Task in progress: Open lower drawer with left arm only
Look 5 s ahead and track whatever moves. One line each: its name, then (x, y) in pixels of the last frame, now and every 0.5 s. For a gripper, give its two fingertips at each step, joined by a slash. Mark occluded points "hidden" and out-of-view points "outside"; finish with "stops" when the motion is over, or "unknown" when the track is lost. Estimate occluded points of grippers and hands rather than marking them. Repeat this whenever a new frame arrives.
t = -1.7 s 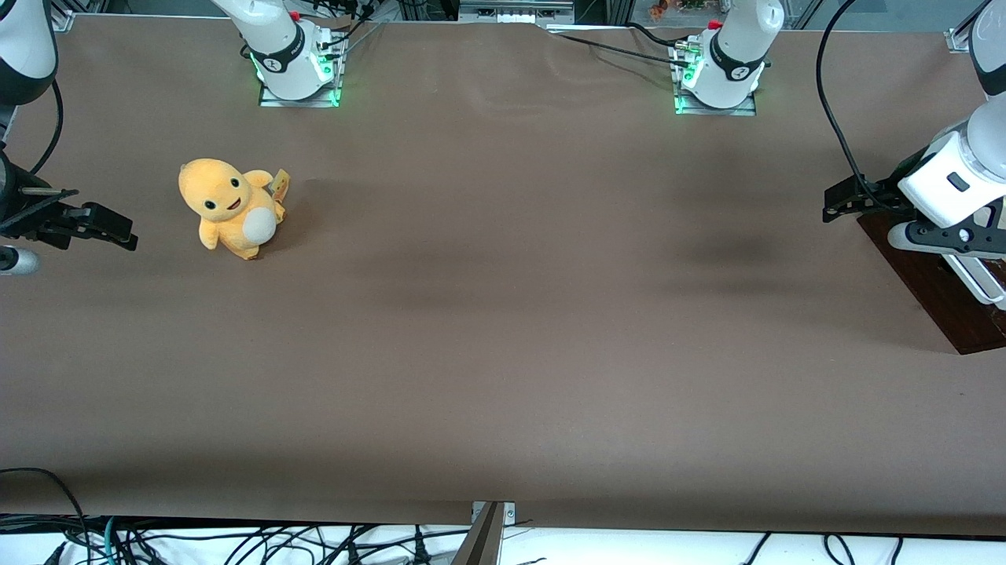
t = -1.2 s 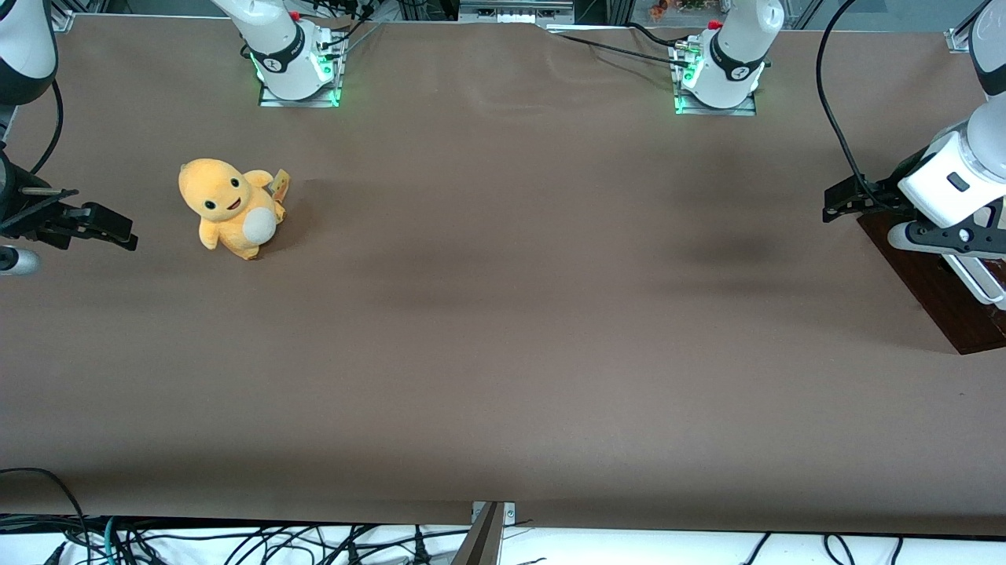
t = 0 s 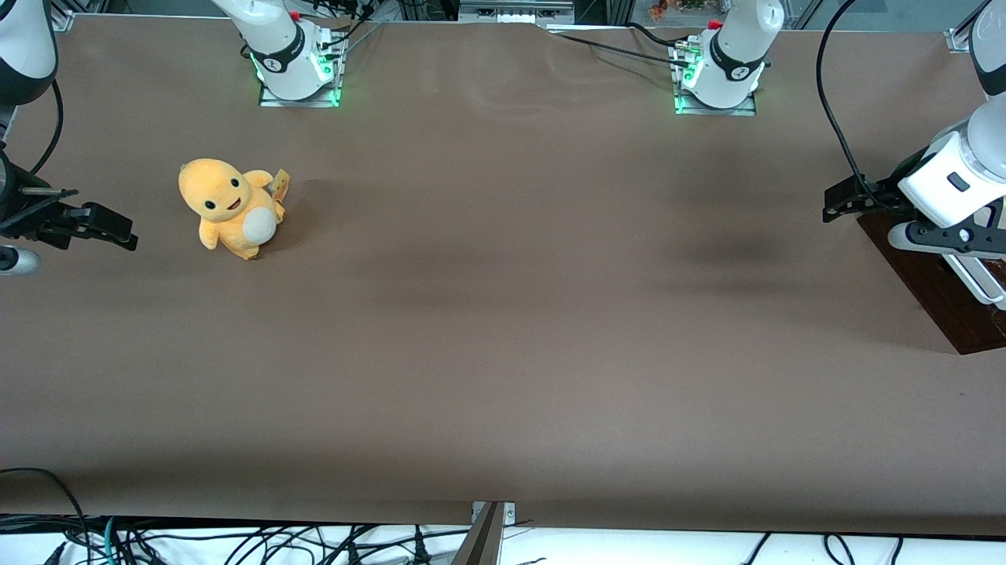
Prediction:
gripper: (826, 216)/(886, 223) (826, 216)/(886, 223) (825, 217)/(886, 223) (820, 221)/(879, 228) (809, 230)/(866, 235) (812, 245)/(871, 244) (836, 260)/(894, 256) (879, 268)/(935, 265) (910, 273)/(962, 272) (936, 273)/(983, 274) (961, 273)/(989, 272)

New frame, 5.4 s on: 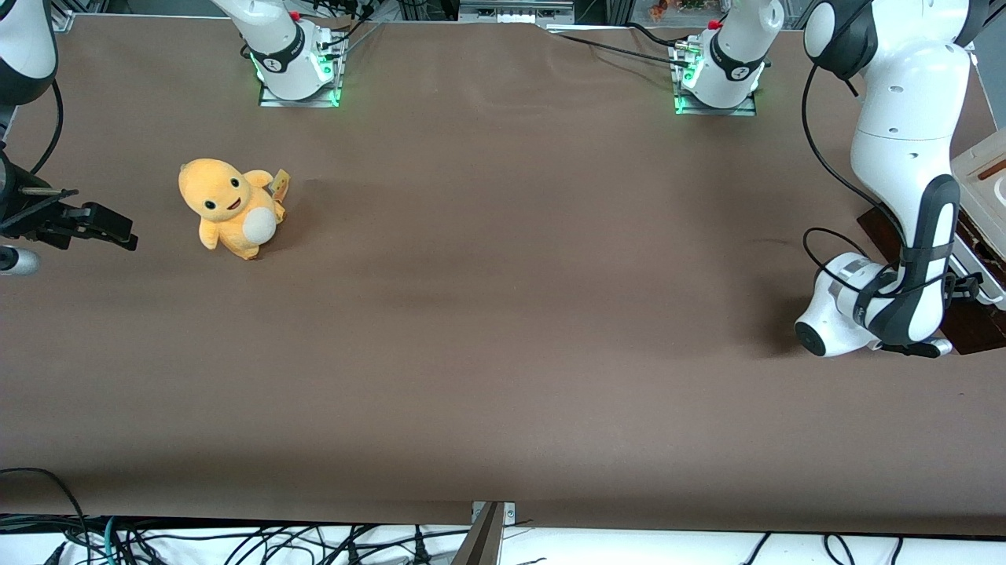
dark wooden lower drawer with white handle: (992, 261) (990, 262) (982, 266) (972, 270) (963, 274) stops
gripper: (964, 276)/(980, 276) (963, 277)/(976, 277) (953, 283)/(966, 283) (943, 288)/(956, 288) (928, 292)/(940, 292) (925, 293)/(937, 293) (922, 294)/(935, 294) (922, 294)/(934, 294) (906, 295)/(928, 294) (876, 302)/(923, 299) (822, 311)/(872, 300)

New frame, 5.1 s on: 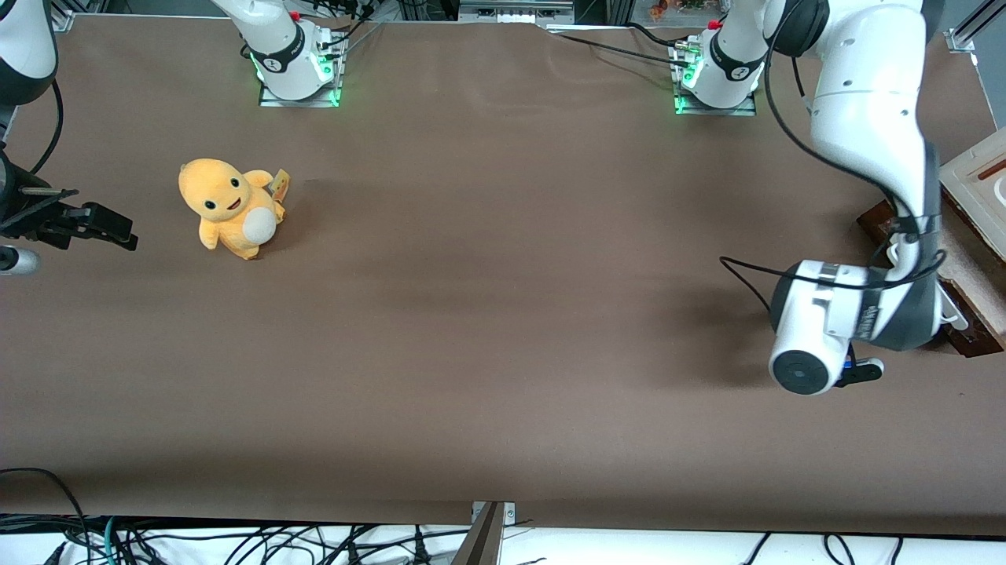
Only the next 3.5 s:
gripper: (804, 312)/(855, 299) (771, 318)/(820, 300) (811, 306)/(863, 305) (819, 271)/(875, 274) (824, 220)/(883, 226) (811, 196)/(873, 205) (819, 192)/(880, 204) (823, 192)/(885, 204)

